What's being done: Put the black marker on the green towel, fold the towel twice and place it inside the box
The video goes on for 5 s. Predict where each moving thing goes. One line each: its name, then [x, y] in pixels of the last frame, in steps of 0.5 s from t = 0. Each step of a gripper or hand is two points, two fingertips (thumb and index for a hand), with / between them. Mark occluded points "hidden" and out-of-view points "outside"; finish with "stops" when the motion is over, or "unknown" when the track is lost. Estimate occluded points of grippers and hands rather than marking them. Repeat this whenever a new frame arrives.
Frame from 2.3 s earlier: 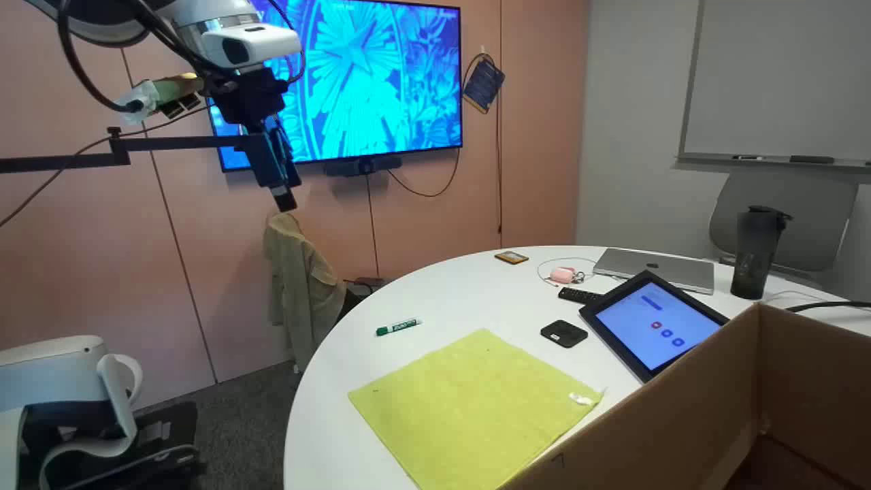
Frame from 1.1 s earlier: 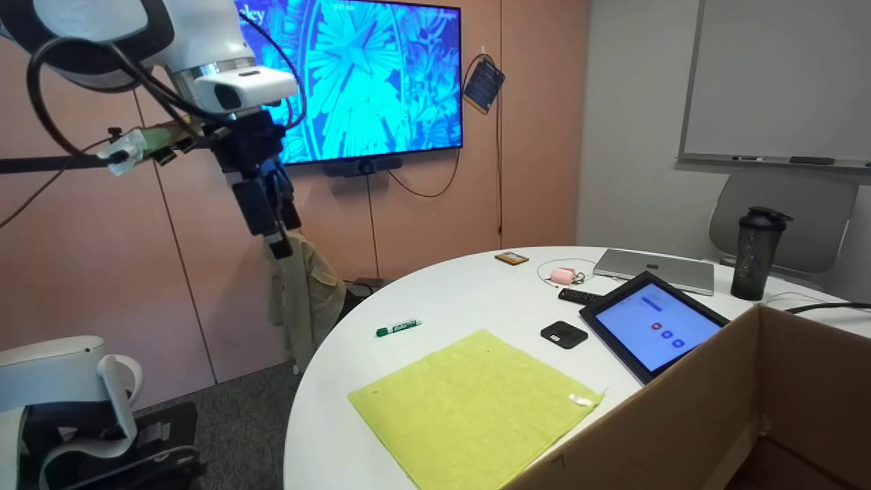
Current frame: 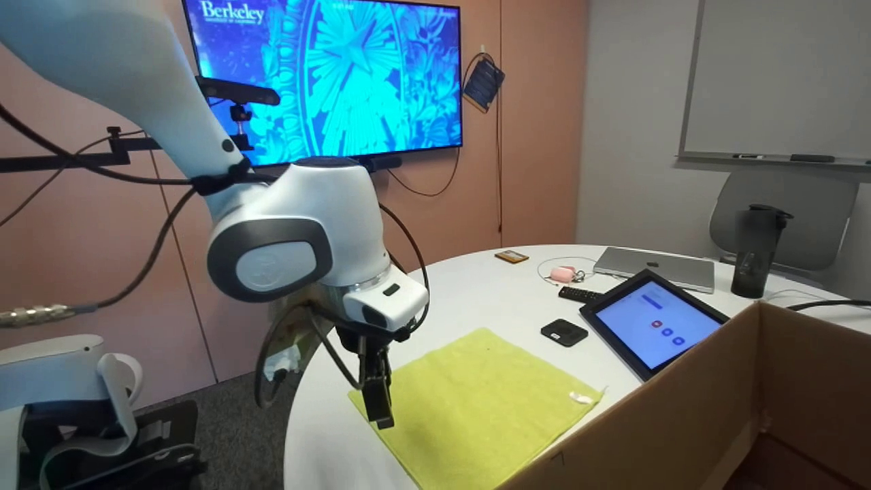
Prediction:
gripper: [386, 424]/[384, 377] [416, 441]/[407, 395] [408, 388]/[391, 356] [389, 357]/[369, 334] [394, 335]/[372, 317] [401, 327]/[381, 311] [409, 332]/[390, 316] [412, 332]/[396, 319] [408, 327]/[403, 323] [405, 327]/[400, 324] [426, 312]/[421, 310]

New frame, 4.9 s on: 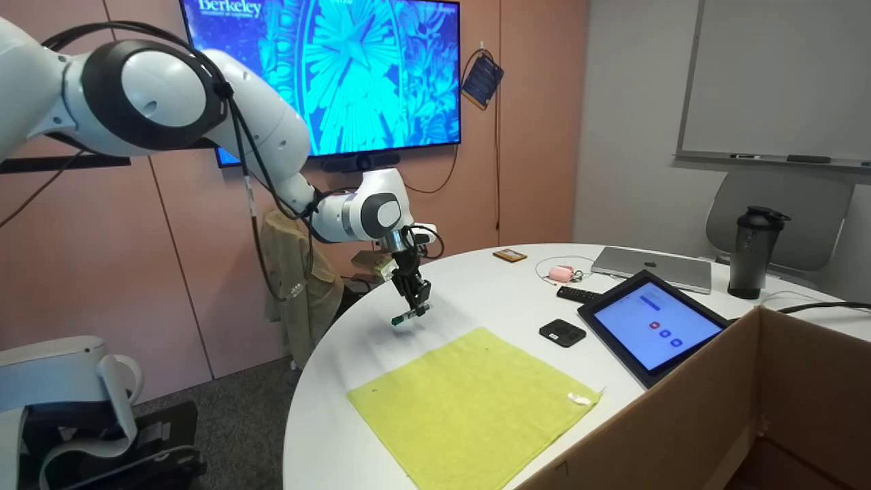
green-capped marker: [410, 314] [426, 343] [442, 371] [454, 394] [456, 402] stops
gripper: [421, 314]/[416, 312] [451, 323]/[446, 320] [459, 368]/[454, 364] [465, 402]/[461, 397] [468, 409]/[462, 400] [472, 404]/[457, 383] [460, 436]/[448, 404] outside/[436, 447] outside/[430, 460] outside/[435, 454] outside/[449, 460]

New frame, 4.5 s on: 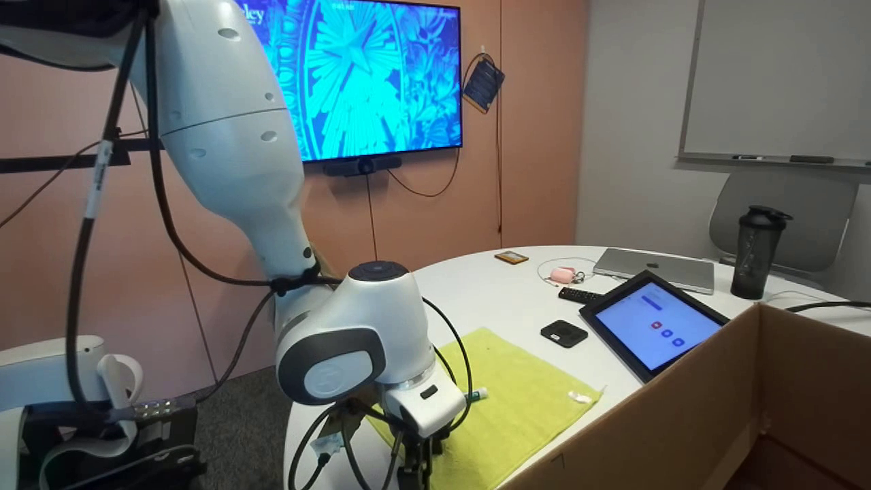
yellow-green towel: [472, 411] [472, 411] [472, 411] [472, 411] [473, 408] [473, 401] [470, 390] stops
gripper: outside/[434, 454] outside/[449, 460] outside/[449, 463] outside/[449, 468] [449, 483]/[449, 467] [446, 469]/[446, 461] [434, 416]/[434, 411] [417, 362]/[415, 358] [387, 368]/[385, 365] [421, 368]/[415, 358] [464, 357]/[448, 334]

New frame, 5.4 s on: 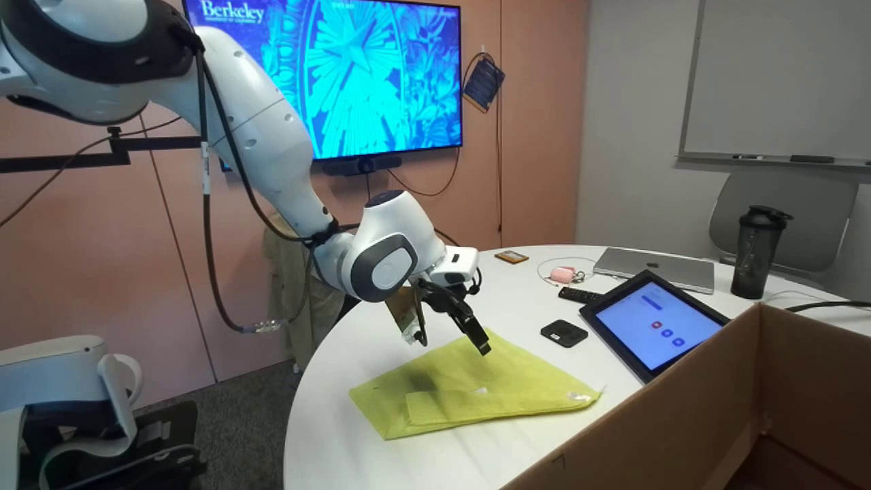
yellow-green towel: [470, 385] [470, 385] [470, 385] [470, 385] [470, 385] [471, 386] [472, 386] [471, 385] [463, 382] [453, 378] [436, 378]
gripper: [485, 351]/[465, 329] [520, 357]/[496, 338] [559, 380]/[533, 356] [574, 411]/[548, 382] [564, 422]/[539, 391] [564, 424]/[541, 392] [560, 414]/[549, 400] [547, 399]/[543, 395] [539, 384]/[536, 380] [524, 353]/[520, 350] [470, 345]/[467, 342]

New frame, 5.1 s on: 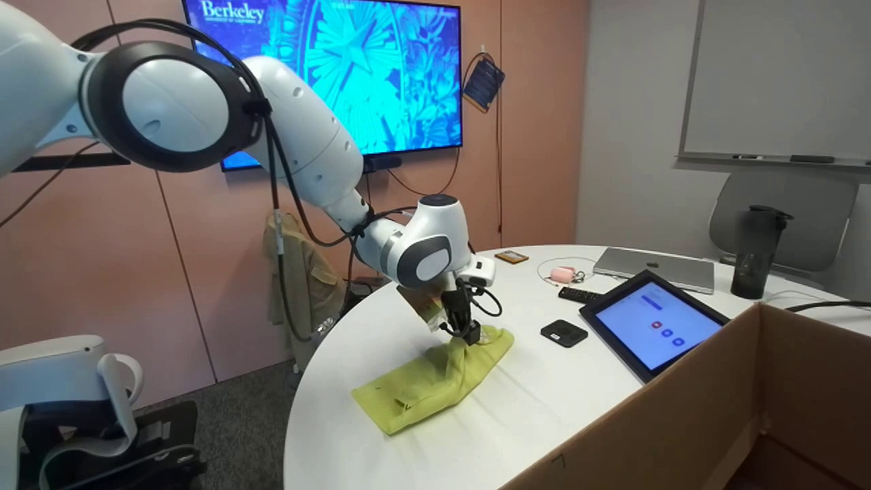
yellow-green towel: [434, 378] [427, 372] [424, 367] [420, 367] [418, 367] [418, 367] [418, 367] [418, 367] [418, 367] [419, 367] [425, 363]
gripper: [465, 344]/[462, 341] [453, 333]/[450, 330] [449, 331]/[449, 327] [434, 332]/[433, 318] [446, 315]/[439, 294] [446, 310]/[430, 294] [452, 320]/[431, 307] [448, 326]/[425, 317] [448, 328]/[427, 322] [449, 329]/[441, 326] [456, 329]/[452, 328]

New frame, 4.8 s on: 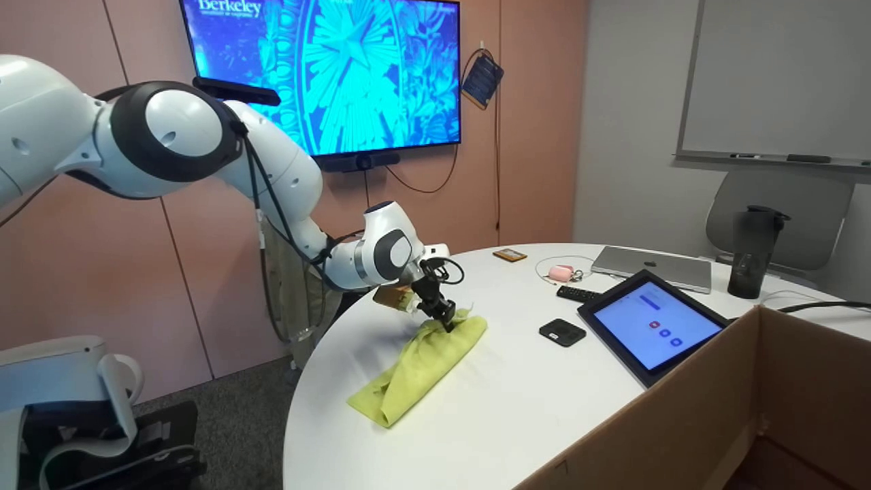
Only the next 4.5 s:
yellow-green towel: [421, 366] [432, 358] [430, 354] [419, 360] [388, 374] [367, 391] [368, 400] [381, 399] [390, 399] [395, 399]
human hand: outside outside [1, 323]/[3, 335] [4, 326]/[7, 339] [7, 329]/[12, 341] stops
gripper: [450, 329]/[447, 328] [470, 316]/[467, 315] [466, 303]/[463, 302] [442, 318]/[439, 317] [394, 334]/[391, 332] [357, 386]/[358, 383] [360, 423]/[361, 418] [374, 432]/[379, 419] [389, 422]/[402, 395] [399, 371]/[406, 345]

